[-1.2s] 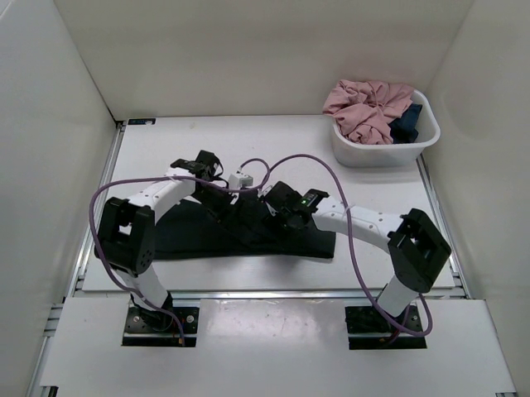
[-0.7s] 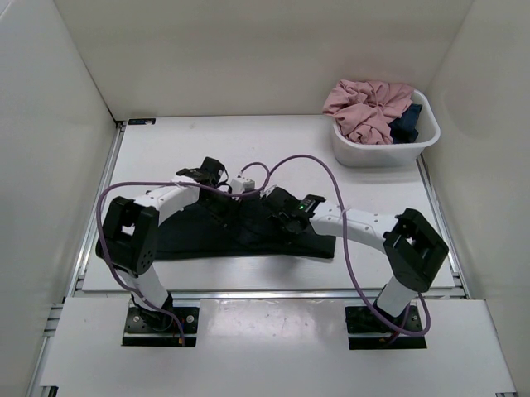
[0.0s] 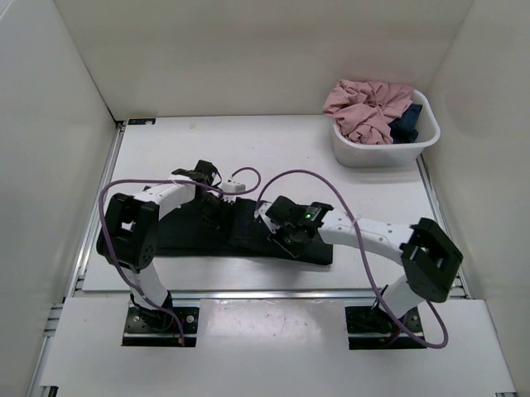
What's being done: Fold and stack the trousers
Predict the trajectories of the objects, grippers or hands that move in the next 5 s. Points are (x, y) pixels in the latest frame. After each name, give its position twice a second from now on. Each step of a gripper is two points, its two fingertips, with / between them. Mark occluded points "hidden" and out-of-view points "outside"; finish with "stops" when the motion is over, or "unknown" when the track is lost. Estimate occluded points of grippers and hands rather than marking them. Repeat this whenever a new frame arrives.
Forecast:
black trousers: (235, 230) (233, 229) (235, 230) (242, 227) (295, 211) (316, 198) (297, 195) (288, 194) (285, 194) (285, 196) (284, 201)
robot's left gripper: (228, 237)/(228, 238) (219, 224)/(222, 226) (240, 200)/(245, 204) (230, 229)/(234, 232) (216, 209)/(223, 214) (226, 216)/(234, 220) (236, 214)/(240, 216) (236, 214)/(239, 216) (202, 201)/(209, 203) (262, 163)/(266, 166) (239, 181)/(243, 183)
robot's right gripper: (291, 251)/(291, 250) (290, 236)/(310, 222) (313, 239)/(335, 247) (318, 241)/(318, 241) (379, 193)/(380, 193) (349, 165)/(349, 165) (285, 168)/(286, 168) (245, 178)/(260, 180) (250, 177)/(268, 176) (314, 208)/(314, 208) (318, 206)/(318, 206)

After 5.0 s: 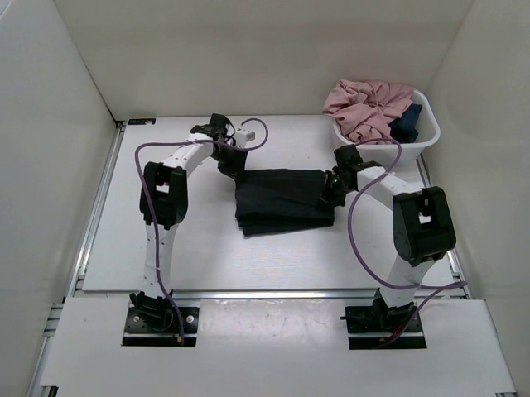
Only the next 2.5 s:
robot's left gripper: (239, 181)/(243, 182) (244, 188)/(249, 192) (243, 229)/(248, 234) (237, 225)/(243, 232) (179, 167)/(203, 178) (102, 209)/(132, 203)
robot's right gripper: (318, 206)/(318, 206) (311, 172)/(312, 172) (312, 181)/(312, 181) (318, 178)/(318, 178) (360, 168)/(387, 184) (393, 197)/(421, 216)

